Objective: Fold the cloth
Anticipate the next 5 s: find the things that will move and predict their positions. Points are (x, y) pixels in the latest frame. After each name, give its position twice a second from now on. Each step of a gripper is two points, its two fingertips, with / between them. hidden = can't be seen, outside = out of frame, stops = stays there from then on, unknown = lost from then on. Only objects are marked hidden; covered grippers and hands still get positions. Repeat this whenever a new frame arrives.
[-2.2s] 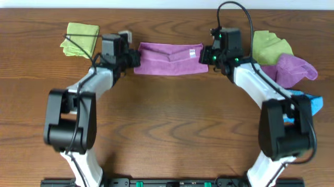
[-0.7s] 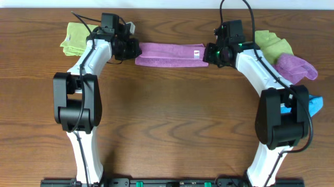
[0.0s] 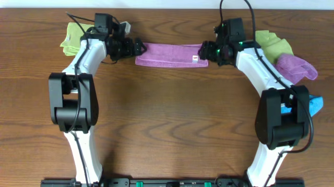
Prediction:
purple cloth with white tag: (172, 55) (172, 55) (172, 55) (172, 56) (172, 57) (171, 57) (171, 57) (171, 58) (172, 62) (165, 62) (164, 62)
robot's left gripper: (130, 51)/(146, 48) (145, 44)/(146, 44) (151, 48)/(151, 48) (148, 57)/(148, 57) (148, 57)/(148, 57) (148, 57)/(148, 57) (148, 57)/(148, 57) (151, 60)/(152, 60) (154, 63)/(155, 63) (155, 63)/(155, 63) (145, 49)/(145, 49)
robot's right gripper: (200, 51)/(212, 54) (202, 50)/(202, 50) (199, 54)/(199, 54) (202, 58)/(209, 58) (207, 51)/(217, 54) (199, 52)/(206, 57) (197, 54)/(197, 54) (199, 54)/(199, 54) (197, 55)/(197, 55) (175, 55)/(175, 55) (176, 55)/(176, 55)

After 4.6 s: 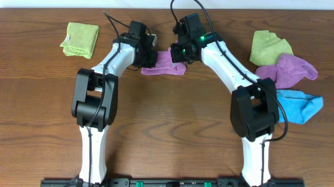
purple cloth with white tag: (164, 62) (164, 62) (156, 61) (150, 60) stops
robot's left gripper: (155, 63)/(155, 63) (135, 38)/(135, 38) (95, 43)/(96, 43) (94, 44)/(94, 44) (94, 44)/(94, 44) (95, 44)/(95, 44) (90, 44)/(90, 44) (94, 50)/(99, 50) (122, 65)/(138, 65) (123, 69)/(136, 64) (133, 70)/(145, 64)
robot's right gripper: (175, 55)/(175, 55) (177, 55)/(177, 55) (160, 50)/(160, 50) (155, 54)/(155, 54) (148, 61)/(148, 61) (147, 58)/(147, 58) (129, 72)/(136, 65) (147, 42)/(169, 29) (173, 42)/(199, 28) (221, 37)/(249, 29) (244, 90)/(277, 86)

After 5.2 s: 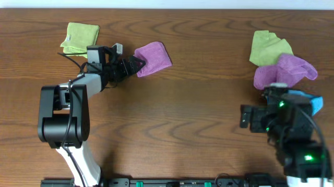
purple cloth with white tag: (152, 59) (155, 57) (154, 42) (141, 9) (80, 18) (74, 27) (69, 18) (76, 25) (76, 27) (80, 29) (79, 29)
robot's left gripper: (132, 69)/(145, 63) (145, 62)/(153, 57) (153, 35)/(153, 35) (129, 5)/(130, 5) (78, 10)/(79, 9) (69, 26)/(70, 25) (66, 19)/(66, 19) (71, 24)/(71, 24) (74, 24)/(74, 23) (77, 29)/(78, 29) (76, 31)/(77, 30)
robot's right gripper: (241, 107)/(271, 108) (231, 107)/(258, 110) (230, 109)/(256, 111) (230, 109)/(256, 112) (230, 106)/(256, 109) (228, 104)/(254, 107) (225, 106)/(250, 108) (224, 106)/(249, 109) stops

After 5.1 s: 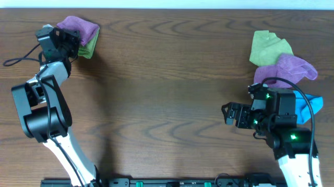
purple cloth with white tag: (79, 30) (80, 36) (79, 38) stops
robot's left gripper: (77, 32)/(77, 32) (71, 42)/(74, 24) (80, 57)/(83, 38) (64, 52)/(75, 35) (60, 59)/(77, 45) (60, 59)/(77, 46) (53, 65)/(72, 51) (31, 34)/(54, 22) (57, 27)/(88, 27) (43, 79)/(78, 75) (51, 108)/(81, 100)
robot's right gripper: (223, 107)/(247, 110) (223, 107)/(247, 109) (222, 103)/(246, 105) (223, 98)/(247, 100) (234, 91)/(261, 95) stops

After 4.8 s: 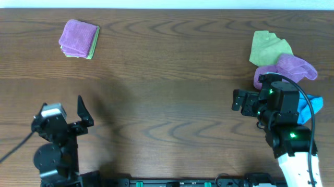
robot's left gripper: (47, 102)/(80, 96) (55, 111)/(84, 103) (68, 110)/(95, 105) (71, 110)/(97, 104) stops
robot's right gripper: (235, 91)/(262, 95) (235, 91)/(262, 95) (234, 91)/(262, 95) (235, 91)/(262, 95) (235, 91)/(262, 95) (235, 91)/(262, 95) (245, 101)/(274, 105) (251, 121)/(286, 120) (243, 111)/(275, 109) (239, 111)/(269, 108) (239, 111)/(269, 108)

